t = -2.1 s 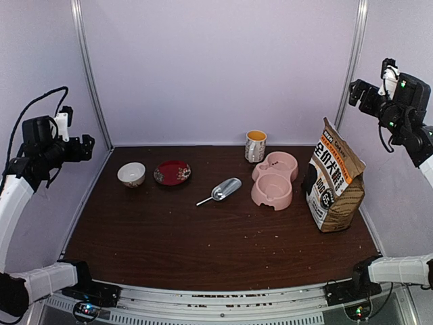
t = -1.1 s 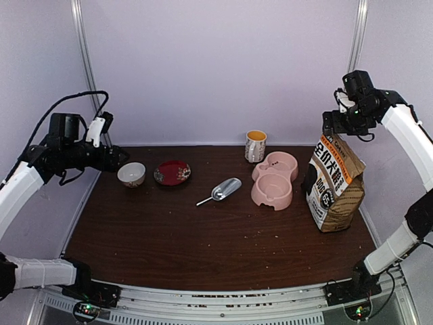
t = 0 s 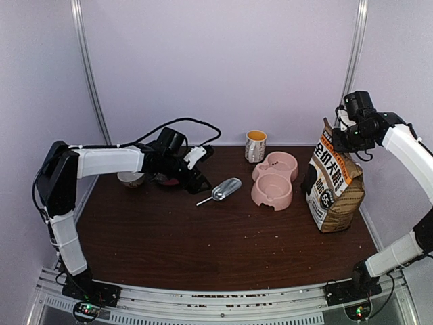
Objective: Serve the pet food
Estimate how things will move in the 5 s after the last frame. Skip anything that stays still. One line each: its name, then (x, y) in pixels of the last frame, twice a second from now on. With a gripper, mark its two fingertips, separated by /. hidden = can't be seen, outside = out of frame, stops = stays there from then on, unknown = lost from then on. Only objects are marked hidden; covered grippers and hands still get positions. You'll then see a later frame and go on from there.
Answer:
brown dog food bag: (334, 181) (334, 181) (334, 181) (334, 181) (334, 182) (337, 182) (347, 184) (337, 170) (291, 171) (236, 191) (221, 200)
metal scoop: (224, 190) (224, 190) (224, 190) (224, 190) (222, 190) (201, 188) (174, 203) (155, 214) (146, 217) stops
robot's left gripper: (200, 175)/(211, 188) (207, 184)/(214, 196) (208, 198)/(212, 205) (210, 201)/(213, 206) (211, 202)/(212, 204) (190, 203)/(191, 204) (163, 218)/(165, 219) (145, 231)/(147, 232) (142, 236)/(144, 236) (137, 234)/(149, 235) (127, 230)/(151, 232)
robot's right gripper: (335, 145)/(340, 145) (336, 145)/(339, 145) (337, 144)/(341, 144) (336, 144)/(340, 144) (337, 145)/(341, 145) (345, 145)/(345, 145) (358, 147)/(358, 147) (354, 121)/(354, 121) (295, 124)/(295, 124) (231, 147)/(231, 147) (212, 158)/(213, 158)

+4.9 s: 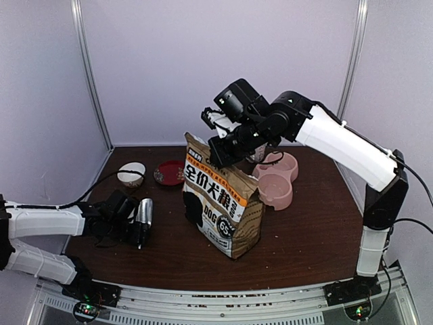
brown dog food bag: (222, 200) (221, 201) (220, 201) (220, 201) (220, 201) (220, 201) (212, 203) (189, 205) (175, 202) stops
metal scoop: (143, 216) (145, 216) (144, 216) (146, 216) (150, 217) (152, 210) (148, 197) (133, 186) (136, 178) (181, 179) (227, 181)
robot's left gripper: (130, 233)/(150, 235) (126, 212)/(149, 215) (140, 205)/(160, 212) (129, 228)/(149, 232) (140, 238)/(149, 240) (149, 231)/(151, 231) (145, 219)/(147, 219) (132, 212)/(134, 213) (115, 195)/(118, 195) (131, 152)/(133, 153) (215, 165)/(217, 166)
robot's right gripper: (213, 158)/(213, 158) (199, 123)/(219, 118) (280, 132)/(298, 130) (284, 180)/(304, 176) (275, 194)/(294, 189) (267, 217)/(282, 208) (249, 223)/(262, 214) (214, 229)/(226, 220) (197, 228)/(208, 218) (241, 169)/(259, 161) (305, 150)/(327, 151)

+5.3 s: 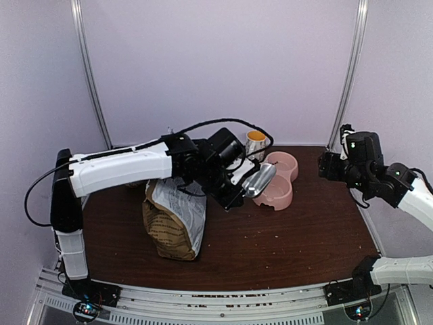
metal scoop: (257, 182) (260, 211) (262, 225) (264, 229) (264, 229) (264, 229) (264, 229) (264, 229) (260, 228) (253, 226) (255, 229)
robot's left gripper: (239, 204)/(241, 205) (239, 234)/(240, 236) (241, 243)/(242, 244) (244, 241)/(248, 248) (240, 235)/(249, 249) (236, 197)/(251, 219) (183, 146)/(204, 163) (147, 141)/(167, 153) (149, 154)/(164, 162) (145, 157)/(159, 164) (139, 162)/(153, 169)
robot's right gripper: (319, 159)/(341, 163) (312, 169)/(333, 173) (302, 174)/(323, 176) (297, 174)/(318, 177) (296, 167)/(317, 170) (292, 161)/(313, 164) (282, 194)/(302, 196) (275, 218)/(292, 219) (274, 220)/(282, 220) (266, 214)/(269, 213) (252, 205)/(256, 204)

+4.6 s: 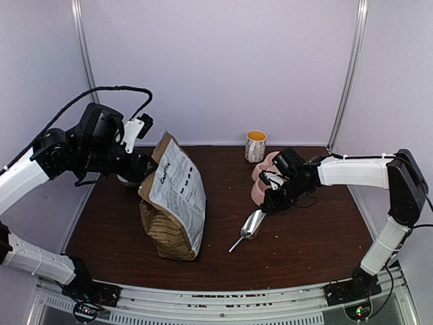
brown dog food bag: (173, 202) (173, 202) (173, 202) (174, 202) (174, 202) (175, 202) (175, 203) (178, 203) (184, 201) stops
metal scoop: (251, 225) (257, 230) (263, 234) (256, 229) (254, 226) (256, 228) (259, 230) (252, 226) (261, 231) (257, 229) (257, 229)
robot's left gripper: (142, 159)/(156, 167) (138, 163)/(152, 169) (139, 163)/(153, 170) (134, 152)/(147, 156) (149, 156)/(161, 158) (145, 152)/(158, 154) (166, 169)/(177, 172) (174, 174)/(174, 174) (185, 170)/(185, 171) (183, 163)/(185, 163) (149, 140)/(165, 141)
robot's right gripper: (262, 211)/(265, 210) (247, 202)/(253, 201) (236, 198)/(247, 195) (241, 169)/(256, 166) (244, 176)/(259, 173) (245, 176)/(260, 173) (243, 176)/(261, 172) (244, 179)/(262, 175) (246, 173)/(264, 169) (247, 173)/(265, 169) (246, 165)/(264, 161)

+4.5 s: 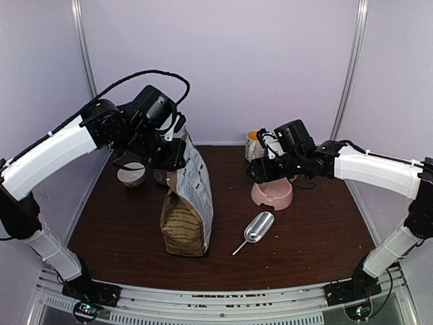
robot's left gripper: (183, 164)/(183, 164) (155, 141)/(170, 141) (107, 148)/(128, 151) (111, 161)/(135, 166) (152, 163)/(164, 166) (158, 127)/(168, 127) (173, 128)/(179, 127) (178, 130)/(183, 129) (178, 133)/(182, 131) (175, 132)/(179, 130) (179, 136)/(181, 135)
robot's right gripper: (247, 173)/(265, 169) (246, 168)/(264, 164) (238, 141)/(258, 139) (225, 135)/(245, 132) (196, 138)/(214, 139) (198, 137)/(214, 137) (209, 140)/(225, 140) (211, 139)/(227, 140) (213, 143)/(228, 143) (213, 146)/(228, 147) (213, 149)/(228, 149)

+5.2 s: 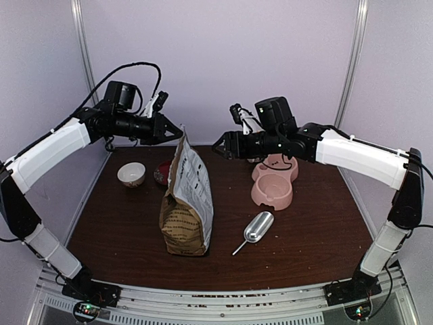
robot's left gripper: (180, 137)/(182, 136) (184, 136)/(184, 136) (185, 137)/(185, 137) (187, 138)/(187, 138) (186, 139)/(186, 139) (185, 139)/(185, 139) (184, 139)/(184, 139) (184, 139)/(184, 139) (180, 140)/(184, 139) (177, 143)/(186, 141) (182, 144)/(187, 143)
robot's right gripper: (213, 148)/(228, 149) (214, 148)/(229, 148) (208, 130)/(221, 133) (188, 134)/(197, 143) (183, 130)/(188, 137) (185, 137)/(191, 143) (186, 137)/(191, 142) (186, 140)/(187, 141) stops

